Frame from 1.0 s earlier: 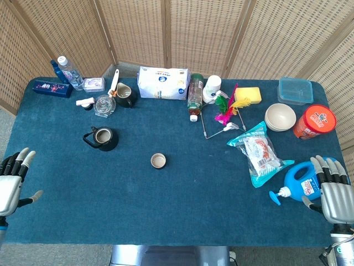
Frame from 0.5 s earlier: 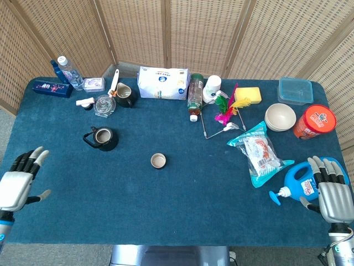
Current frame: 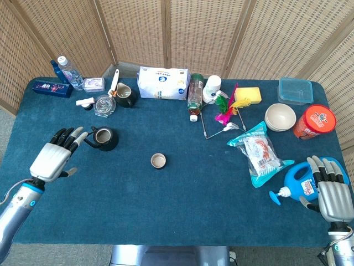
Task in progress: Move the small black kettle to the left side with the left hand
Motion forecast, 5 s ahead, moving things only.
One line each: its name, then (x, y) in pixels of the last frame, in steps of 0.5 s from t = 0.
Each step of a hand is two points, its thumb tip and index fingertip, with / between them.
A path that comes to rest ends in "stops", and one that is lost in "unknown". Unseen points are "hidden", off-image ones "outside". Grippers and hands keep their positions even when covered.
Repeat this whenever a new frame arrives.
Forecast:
small black kettle: (103, 139) (103, 139) (103, 139) (103, 139) (96, 141) (86, 144) (82, 146) (81, 146) (79, 145) (72, 141) (59, 131)
left robot hand: (76, 169)/(87, 133) (90, 164)/(106, 131) (100, 160)/(119, 130) (107, 159)/(124, 132) (103, 163)/(119, 136) (94, 167)/(110, 138) (87, 172)/(107, 142) (81, 177)/(104, 147) (72, 185)/(93, 154) (58, 181)/(79, 148) (43, 168)/(55, 141)

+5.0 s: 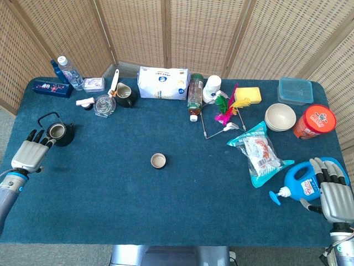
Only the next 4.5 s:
small black kettle: (59, 131) (59, 131) (59, 131) (59, 131) (59, 131) (59, 131) (59, 131) (60, 132) (64, 128) (76, 129)
left robot hand: (43, 168)/(55, 141) (50, 167)/(59, 130) (46, 141)/(42, 102) (47, 133)/(36, 98) (51, 132)/(39, 101) (58, 130)/(47, 102) (60, 128)/(53, 104) (61, 126)/(59, 111) (63, 126)/(64, 112) (72, 131)/(77, 115)
right robot hand: (301, 199)/(310, 160) (300, 199)/(310, 160) (297, 200)/(305, 161) (297, 200)/(304, 161) (293, 199)/(299, 161) (291, 199)/(296, 161) stops

